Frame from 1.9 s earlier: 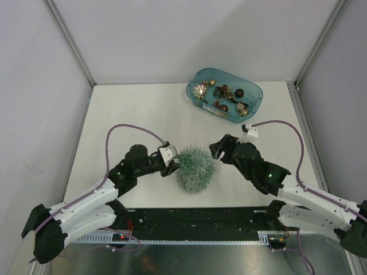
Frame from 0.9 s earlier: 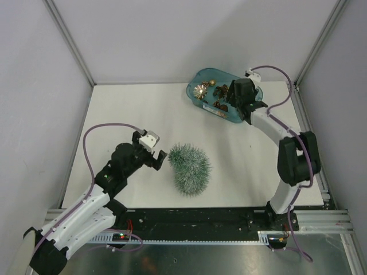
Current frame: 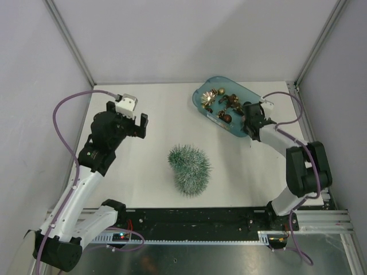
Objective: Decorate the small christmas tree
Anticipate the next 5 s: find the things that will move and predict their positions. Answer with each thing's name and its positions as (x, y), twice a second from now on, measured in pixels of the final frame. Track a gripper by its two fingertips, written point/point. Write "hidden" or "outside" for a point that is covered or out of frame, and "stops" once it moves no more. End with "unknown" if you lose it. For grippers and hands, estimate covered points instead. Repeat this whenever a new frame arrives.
teal plastic tray: (228, 107) (228, 124) (230, 126) (235, 129) (237, 131) stops
brown ribbon garland with gold beads: (231, 101) (228, 118) (230, 119) (233, 122) (236, 123) (235, 123) (234, 122) (242, 109) (247, 113) (235, 143) (233, 163)
gold ball ornament: (221, 91) (218, 108) (220, 108) (224, 111) (226, 113) stops
brown pine cone ornament: (214, 92) (210, 109) (211, 110) (215, 113) (218, 115) stops
robot's left gripper: (126, 112)/(147, 120) (124, 111)/(145, 119) (125, 110)/(147, 119) (128, 116)/(149, 124) (130, 117)/(150, 125) (129, 117)/(149, 125) (129, 119)/(149, 128) (129, 121)/(149, 129) stops
robot's right gripper: (248, 129)/(257, 132) (246, 157)/(256, 162) (247, 121)/(259, 125) (247, 133)/(256, 137) (248, 142)/(258, 148) (234, 126)/(244, 131) (235, 128)/(235, 128) (242, 104)/(242, 104) (248, 115)/(248, 115) (240, 145)/(240, 145) (240, 161)/(240, 161)

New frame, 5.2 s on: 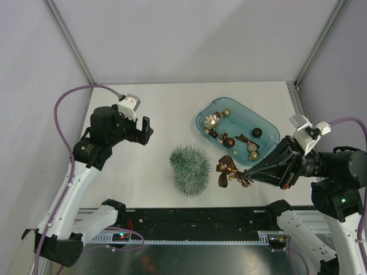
brown ribbon garland with gold beads: (232, 172) (206, 180) (191, 183) (192, 181) (191, 182) (189, 182) (187, 182) (189, 179) (192, 173) stops
robot's left gripper: (133, 122)/(152, 130) (137, 123)/(155, 131) (140, 123)/(158, 132) (153, 123)/(167, 134) (152, 122)/(165, 138) (153, 154)/(156, 181) (165, 178)/(159, 200) (175, 184)/(174, 188) (174, 175)/(174, 175) (173, 160)/(173, 160) (177, 160)/(179, 167)
robot's right gripper: (243, 172)/(243, 172) (227, 184)/(227, 184) (199, 168)/(199, 168) (208, 166)/(208, 166) (208, 168)/(208, 168) (207, 165)/(207, 165) (204, 166)/(204, 166) (207, 164)/(207, 164) (210, 165)/(210, 165) (212, 166)/(212, 166) (206, 168)/(206, 168)

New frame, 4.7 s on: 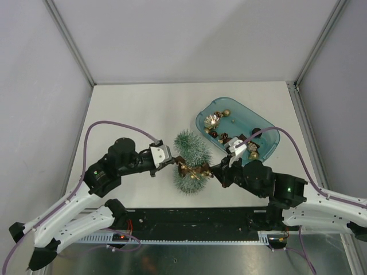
brown ribbon garland with gold beads: (192, 169) (191, 174) (193, 176) (194, 177) (194, 178) (194, 178) (193, 179) (186, 174) (183, 172) stops
robot's left gripper: (176, 160)/(176, 160) (176, 158)/(179, 169) (166, 151)/(174, 170) (158, 148)/(169, 167) (155, 154)/(164, 176) (172, 164)/(175, 186) (173, 153)/(181, 171) (171, 143)/(182, 160) (159, 139)/(173, 154) (142, 125)/(159, 135) (140, 129)/(157, 139)
robot's right gripper: (210, 168)/(210, 168) (204, 170)/(204, 170) (212, 170)/(220, 165) (216, 170)/(230, 163) (233, 144)/(250, 143) (214, 158)/(225, 159) (200, 178)/(208, 177) (201, 176)/(210, 175) (229, 146)/(241, 147) (229, 119)/(242, 123) (225, 105)/(235, 108)

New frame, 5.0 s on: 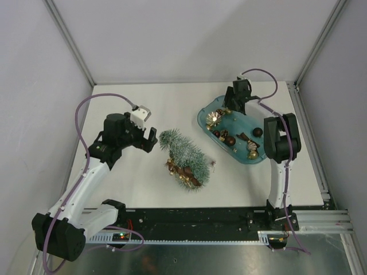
gold ball ornament: (228, 110) hidden hidden (237, 120) (231, 135) (223, 152) (219, 156) (217, 154) (214, 152) (212, 150) (210, 147)
robot's left gripper: (140, 129)/(157, 140) (141, 132)/(157, 143) (142, 134)/(158, 145) (144, 134)/(159, 146) (148, 135)/(162, 148) (152, 133)/(165, 147) (154, 134)/(166, 149) stops
robot's right gripper: (225, 105)/(235, 108) (224, 111)/(231, 113) (231, 114)/(237, 116) (236, 115)/(243, 117) (229, 137)/(235, 136) (220, 157)/(225, 155) (217, 160)/(222, 157) (214, 157)/(219, 154) (212, 155)/(217, 152) (210, 152)/(214, 149) (208, 149)/(212, 146)

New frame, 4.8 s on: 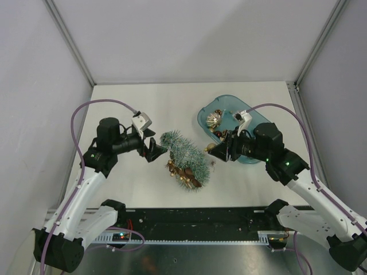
gold ball ornament: (211, 148) (209, 147) (206, 147) (204, 147) (203, 147) (204, 149) (206, 151) (208, 153) stops
robot's left gripper: (156, 134)/(167, 149) (156, 133)/(167, 148) (158, 133)/(168, 148) (162, 135)/(170, 150) (164, 135)/(171, 150) (164, 135)/(171, 150) (163, 135)/(171, 149) (161, 134)/(170, 148) (159, 132)/(169, 146) stops
robot's right gripper: (209, 150)/(214, 148) (206, 148)/(211, 145) (204, 150)/(209, 147) (201, 150)/(206, 147) (200, 150)/(205, 147) (201, 152)/(209, 148) (206, 151)/(215, 146) (218, 146)/(227, 142) (223, 124)/(234, 126) (223, 110)/(232, 113) (217, 109)/(226, 112)

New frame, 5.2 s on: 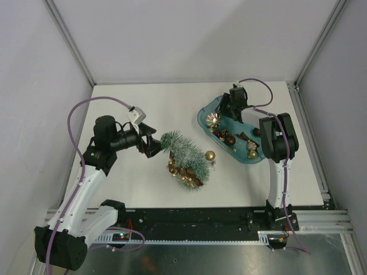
brown ribbon garland with gold beads: (185, 174) (185, 174) (185, 174) (184, 173) (181, 169) (179, 165) stops
brown pine cone ornament: (218, 113) (223, 114) (235, 112) (238, 134) (234, 147) (228, 153) (216, 154) (214, 149) (213, 148) (212, 147) (210, 146)
robot's left gripper: (156, 131)/(167, 144) (152, 136)/(163, 150) (166, 157)/(171, 174) (171, 153)/(176, 169) (170, 143)/(179, 157) (170, 138)/(181, 151) (168, 138)/(179, 151) (167, 138)/(177, 151) (151, 134)/(164, 146) (138, 120)/(155, 132) (135, 108)/(153, 122)
robot's right gripper: (217, 110)/(224, 113) (225, 113)/(228, 114) (237, 109)/(241, 110) (238, 133)/(241, 132) (233, 144)/(235, 142) (228, 151)/(229, 148) (214, 153)/(216, 150) (213, 147)/(215, 144) (213, 147)/(215, 144) (212, 146)/(213, 143) (209, 145)/(211, 142)

